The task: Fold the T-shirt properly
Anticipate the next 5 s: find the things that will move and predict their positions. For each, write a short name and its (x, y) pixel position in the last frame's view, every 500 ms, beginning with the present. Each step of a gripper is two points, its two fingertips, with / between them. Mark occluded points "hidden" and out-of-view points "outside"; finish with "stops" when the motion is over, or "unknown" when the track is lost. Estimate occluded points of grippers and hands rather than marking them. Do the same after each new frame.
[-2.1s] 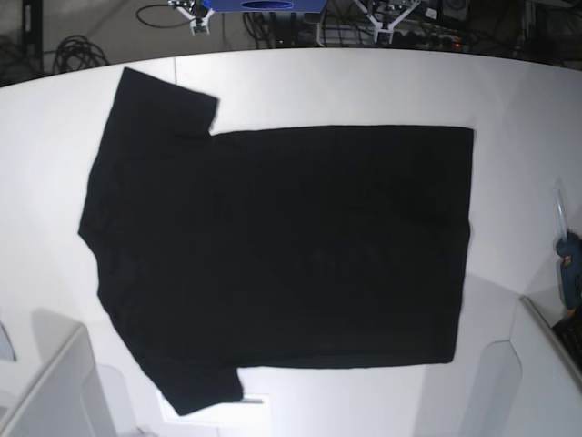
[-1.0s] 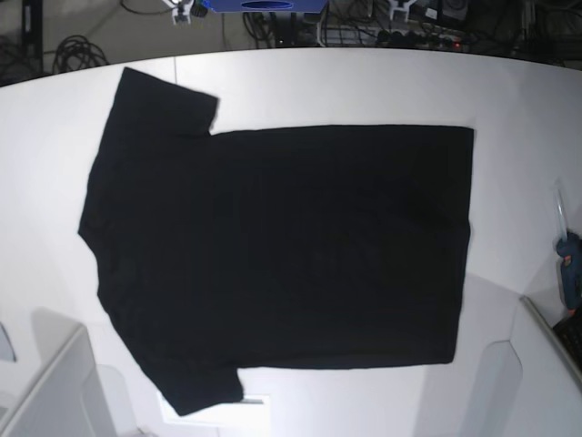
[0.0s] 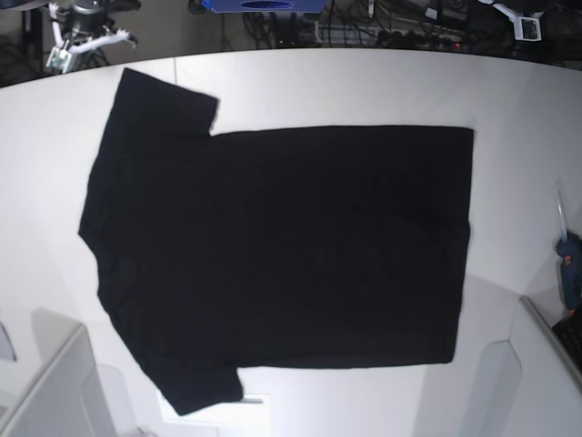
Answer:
black T-shirt: (270, 243) (270, 243) (270, 243) (270, 243) (270, 243) (270, 243) (270, 243) (270, 243) (273, 232) (280, 207) (285, 201)
robot's left gripper: (505, 44)/(505, 44) (523, 77)/(516, 78) (522, 91)/(499, 98) (519, 93)/(499, 102) (513, 110)/(493, 120) (486, 130)/(467, 140) (478, 141)/(461, 151) (455, 147)/(455, 147) (459, 122)/(459, 123) (459, 97)/(458, 97) (475, 83)/(474, 83)
robot's right gripper: (79, 62)/(79, 62) (74, 131)/(57, 115) (102, 136)/(89, 119) (119, 125)/(102, 111) (126, 119)/(116, 112) (122, 120)/(122, 119) (122, 120)/(122, 119) (122, 120)/(122, 119) (118, 110)/(118, 110) (116, 85)/(116, 84) (120, 79)/(120, 78)

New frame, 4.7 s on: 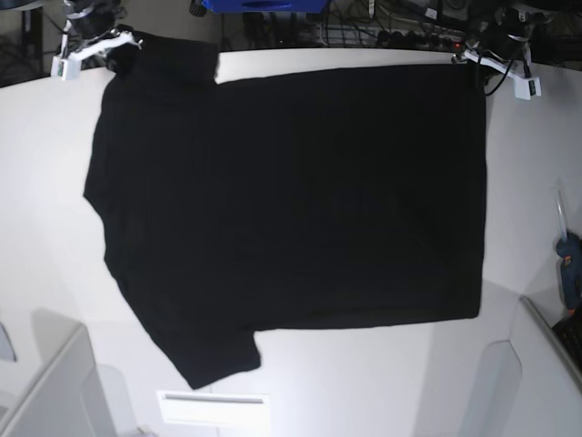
black T-shirt: (283, 198) (286, 202) (289, 208) (289, 229) (290, 234) (291, 240) stops
robot's left gripper: (469, 88)/(469, 88) (473, 96)/(472, 96) (473, 124)/(472, 125) (480, 155)/(479, 155) (480, 168)/(480, 169) (488, 190)/(488, 190) (489, 195)/(488, 195) (490, 212)/(490, 213) (494, 215)/(486, 223) (528, 199)/(508, 219) (499, 139)/(481, 157)
robot's right gripper: (118, 77)/(117, 77) (121, 103)/(120, 103) (125, 159)/(124, 159) (122, 194)/(122, 193) (133, 216)/(133, 216) (143, 234)/(142, 234) (141, 257)/(141, 257) (145, 253)/(144, 252) (147, 257)/(133, 250) (89, 221)/(76, 207) (112, 178)/(98, 160)

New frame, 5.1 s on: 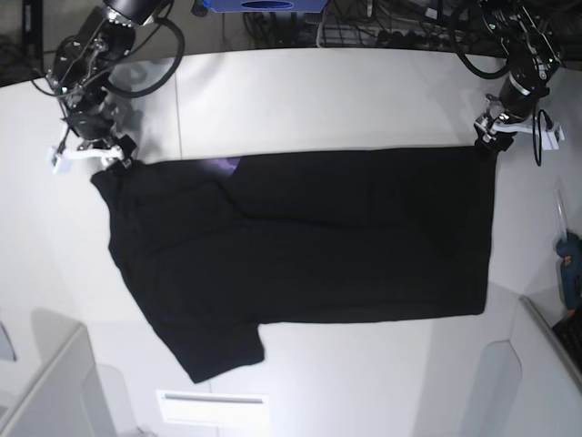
black T-shirt: (291, 245) (291, 245) (291, 245) (291, 230) (290, 206) (290, 187) (289, 171) (290, 162) (296, 157) (294, 155) (290, 154)
robot's left gripper: (500, 140)/(482, 159) (498, 155)/(481, 174) (494, 166)/(481, 186) (472, 174)/(471, 175) (483, 138)/(482, 139) (484, 122)/(483, 123) (484, 106)/(483, 106) (484, 95)/(483, 96) (485, 94)/(484, 95) (533, 91)/(505, 109) (556, 126)/(537, 137)
robot's right gripper: (114, 177)/(101, 159) (111, 195)/(100, 177) (111, 195)/(100, 177) (106, 184)/(105, 182) (100, 142)/(99, 141) (98, 115)/(97, 114) (97, 96)/(96, 95) (97, 91)/(97, 89) (98, 91)/(97, 89) (83, 90)/(75, 75) (53, 120)/(45, 104)

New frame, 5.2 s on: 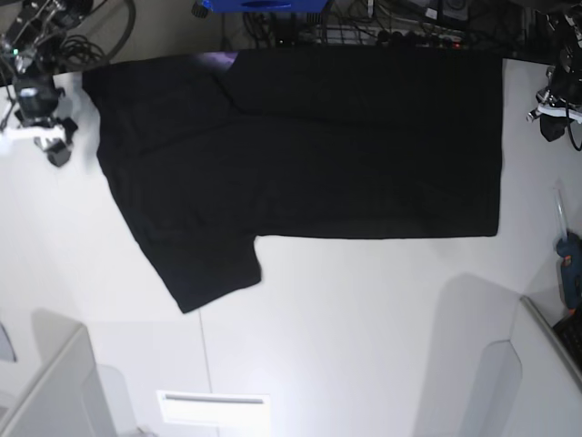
robot's left gripper: (547, 139)/(547, 139) (554, 150)/(554, 150) (541, 160)/(541, 160) (542, 158)/(542, 158) (543, 161)/(542, 161) (548, 173)/(532, 176) (544, 216)/(512, 222) (519, 226)/(487, 231) (505, 234)/(481, 239) (493, 235)/(492, 235) (499, 232)/(498, 232)
robot's right gripper: (54, 161)/(43, 146) (120, 250)/(106, 239) (140, 279)/(120, 269) (155, 284)/(133, 276) (168, 284)/(149, 278) (158, 280)/(158, 279) (159, 280)/(159, 280) (160, 280)/(159, 280) (160, 280)/(159, 279) (159, 280)/(159, 280) (170, 282)/(170, 282)

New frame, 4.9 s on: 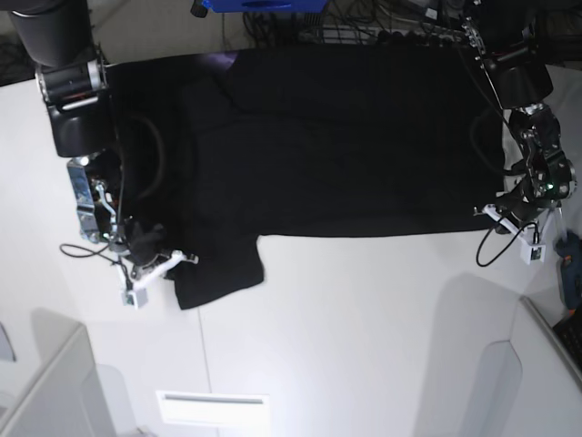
black T-shirt: (292, 153) (291, 153) (290, 148) (289, 139) (287, 129) (286, 119) (284, 113) (285, 110) (287, 108) (290, 105) (291, 103)
robot's left gripper: (498, 230)/(497, 230) (504, 233)/(502, 233) (504, 232)/(503, 232) (503, 201)/(502, 201) (503, 176)/(501, 176) (500, 161)/(499, 161) (511, 150)/(509, 149) (510, 133)/(509, 133) (518, 129)/(517, 128) (519, 119)/(518, 119) (508, 112)/(507, 112)
robot's right gripper: (174, 279)/(174, 279) (154, 283)/(154, 283) (140, 271)/(140, 271) (120, 244)/(120, 244) (115, 216)/(114, 216) (100, 201)/(100, 201) (100, 181)/(100, 181) (93, 157)/(93, 156) (99, 134)/(99, 133) (99, 112)/(99, 112) (104, 102)/(104, 102)

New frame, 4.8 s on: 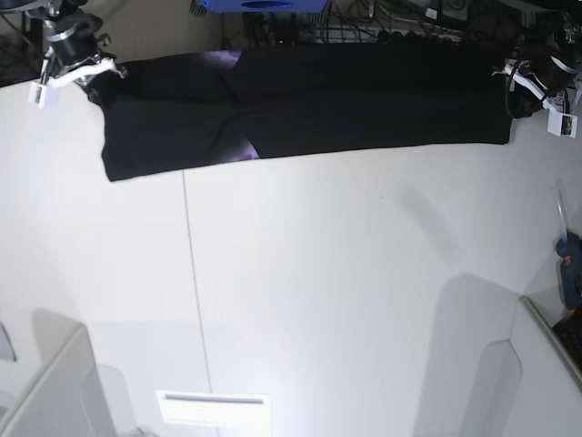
black T-shirt: (291, 103) (291, 102) (291, 102) (291, 102) (296, 111) (295, 150) (288, 152) stops
robot's left gripper: (516, 114)/(515, 114) (507, 113)/(506, 113) (523, 115)/(494, 111) (501, 108)/(501, 108) (485, 121)/(485, 121) (481, 162)/(481, 162) (488, 177)/(488, 177) (552, 154)/(538, 158) (519, 132)/(490, 141) (496, 134)/(466, 142) (472, 138)/(468, 140)
robot's right gripper: (100, 110)/(99, 110) (104, 102)/(103, 102) (108, 100)/(97, 94) (139, 131)/(139, 131) (142, 149)/(142, 148) (132, 187)/(132, 187) (119, 188)/(119, 188) (116, 198)/(115, 198) (151, 174)/(130, 172) stops

